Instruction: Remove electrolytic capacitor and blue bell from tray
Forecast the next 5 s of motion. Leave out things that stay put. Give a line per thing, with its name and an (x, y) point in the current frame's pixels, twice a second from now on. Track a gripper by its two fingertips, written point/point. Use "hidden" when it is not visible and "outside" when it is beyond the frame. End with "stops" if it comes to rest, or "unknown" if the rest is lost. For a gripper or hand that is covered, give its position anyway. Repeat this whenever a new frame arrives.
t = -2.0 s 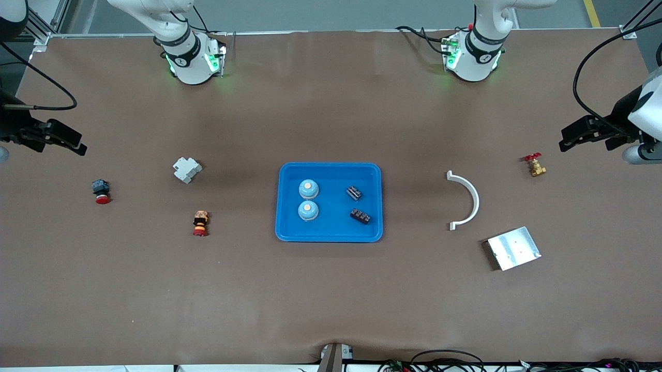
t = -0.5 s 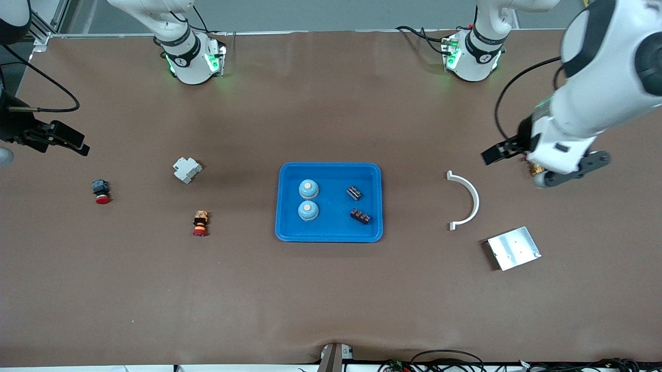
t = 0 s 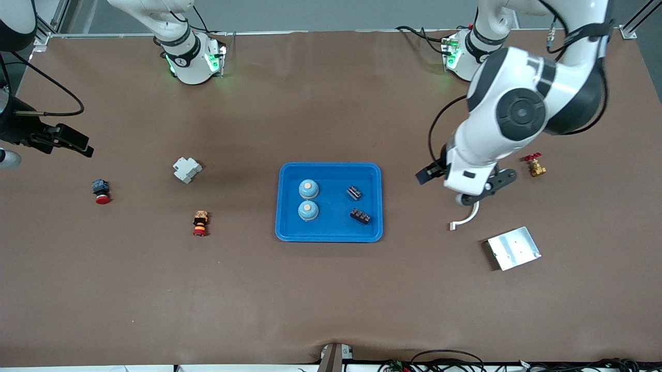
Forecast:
robot's left gripper: (423, 178)/(453, 161) (388, 188)/(413, 170) (363, 202)/(386, 185) (354, 210)/(376, 193) (343, 202)/(364, 186) (342, 202)/(363, 186) (342, 200)/(363, 184) (341, 198)/(361, 182) (342, 197)/(358, 182) (345, 193)/(351, 186) (346, 191)/(352, 184)
robot's right gripper: (54, 151)/(91, 154) (74, 158)/(107, 160) (106, 165)/(137, 169) (159, 177)/(188, 184) (192, 186)/(219, 196) (223, 190)/(248, 201) (268, 189)/(290, 200) (284, 189)/(305, 201) (294, 196)/(314, 209) (299, 200)/(318, 212) (302, 203)/(319, 213)

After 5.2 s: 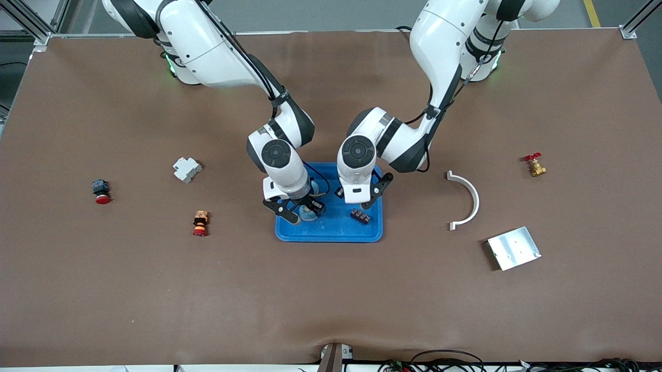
blue bell: (308, 211) (305, 215) (301, 220) (285, 223) (242, 220) (198, 210) (165, 205) (157, 204) (162, 205) (171, 210) (171, 212)
robot's left gripper: (347, 188)/(353, 181) (361, 179)/(369, 173) (389, 180)/(399, 176) (435, 171)/(445, 168) (465, 181)/(476, 180) (467, 191)/(477, 190) (451, 192)/(461, 192) (448, 197)/(457, 197) (442, 201)/(452, 201) (441, 202)/(452, 202) (433, 202)/(459, 202)
robot's right gripper: (303, 204)/(319, 213) (305, 205)/(319, 214) (303, 212)/(317, 221) (284, 216)/(300, 225) (237, 212)/(255, 222) (191, 200)/(210, 208) (160, 197)/(177, 203) (152, 195)/(168, 200) (160, 198)/(175, 202) (167, 204)/(182, 209) (170, 205)/(184, 209)

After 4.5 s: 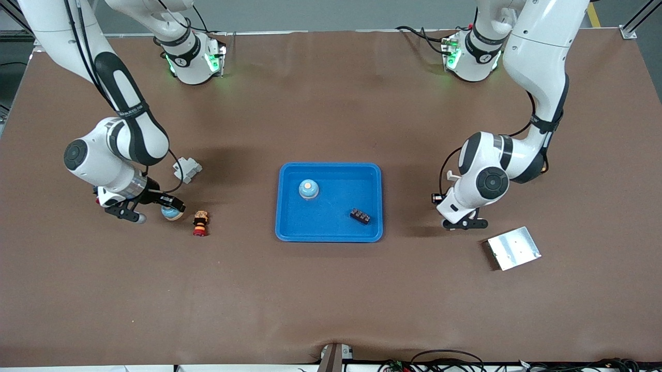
robot's left gripper: (440, 202)/(452, 202) (433, 202)/(460, 202) (429, 214)/(455, 206) (415, 225)/(436, 207) (399, 232)/(413, 208) (386, 240)/(395, 213) (367, 234)/(375, 208) (356, 230)/(364, 204) (356, 230)/(364, 206) (356, 229)/(362, 211) (357, 227)/(359, 218)
robot's right gripper: (168, 204)/(183, 209) (169, 205)/(184, 209) (166, 207)/(180, 211) (162, 208)/(179, 214) (160, 209)/(181, 215) (158, 207)/(179, 213) (174, 203)/(198, 215) (169, 189)/(196, 200) (205, 174)/(233, 185) (253, 152)/(281, 164) (277, 148)/(304, 161)

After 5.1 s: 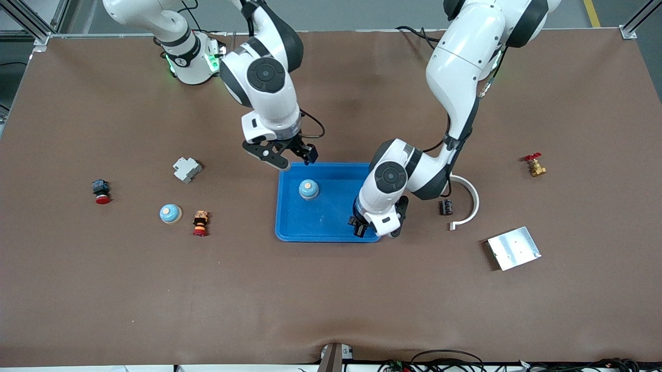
blue bell: (308, 189) (308, 189) (308, 189) (308, 189) (308, 189) (308, 189) (308, 190) (307, 191) (295, 191) (257, 189) (218, 186)
dark brown electrolytic capacitor: (357, 222) (380, 215) (453, 194) (542, 170) (531, 187) (513, 204) (504, 205) (495, 206) (489, 207) stops
robot's left gripper: (357, 229)/(360, 220) (375, 220)/(380, 212) (440, 189)/(449, 183) (538, 174)/(548, 172) (533, 200)/(544, 199) (510, 208)/(521, 207) (496, 209)/(506, 208) (488, 209)/(498, 208) stops
robot's right gripper: (281, 148)/(307, 162) (292, 156)/(316, 169) (293, 168)/(317, 182) (296, 179)/(318, 192) (296, 181)/(318, 193) (297, 181)/(319, 193) (298, 182)/(319, 195) (301, 187)/(316, 195) (291, 191)/(307, 200) (254, 186)/(272, 194) (214, 183)/(232, 189)

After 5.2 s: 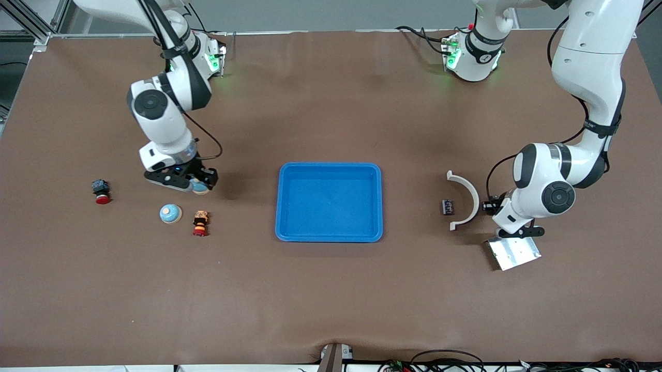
blue bell: (200, 185) (178, 178) (157, 172) (136, 165) (132, 161) (134, 159) (137, 158) (137, 159) (140, 161) stops
robot's left gripper: (487, 207)/(501, 206) (482, 208)/(509, 206) (488, 207)/(516, 205) (513, 197)/(543, 195) (537, 174)/(569, 174) (553, 151)/(588, 150) (555, 154)/(593, 151) (558, 155)/(598, 153) stops
robot's right gripper: (190, 183)/(209, 187) (153, 178)/(172, 180) (138, 171)/(157, 172) (128, 165)/(146, 167) (123, 161)/(141, 163) (127, 158)/(145, 160) (130, 157)/(147, 159) (129, 158)/(146, 160) (133, 161)/(150, 163) (135, 162)/(152, 164) (132, 164)/(157, 166)

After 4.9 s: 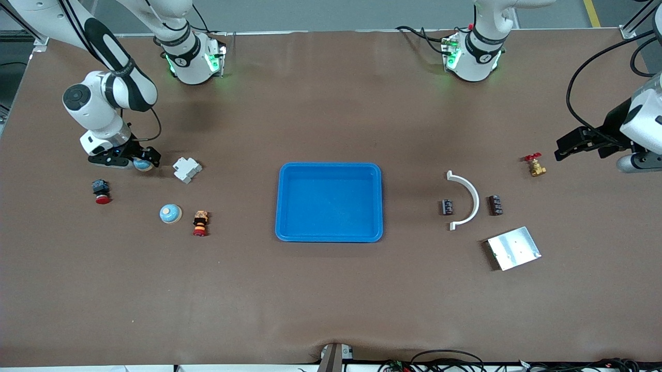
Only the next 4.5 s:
robot's left gripper: (558, 157)/(598, 155) (565, 158)/(605, 154) (568, 159)/(607, 155) (569, 159)/(609, 156) (584, 158)/(627, 154) (601, 154)/(647, 151) (572, 156)/(616, 155) (570, 147)/(614, 147) (568, 158)/(612, 158) (569, 159)/(611, 157)
robot's right gripper: (132, 162)/(156, 165) (129, 168)/(155, 169) (125, 168)/(152, 170) (108, 174)/(137, 176) (107, 175)/(136, 178) (112, 178)/(141, 183) (96, 184)/(128, 188) (71, 186)/(107, 190) (30, 163)/(72, 167) (17, 140)/(61, 144)

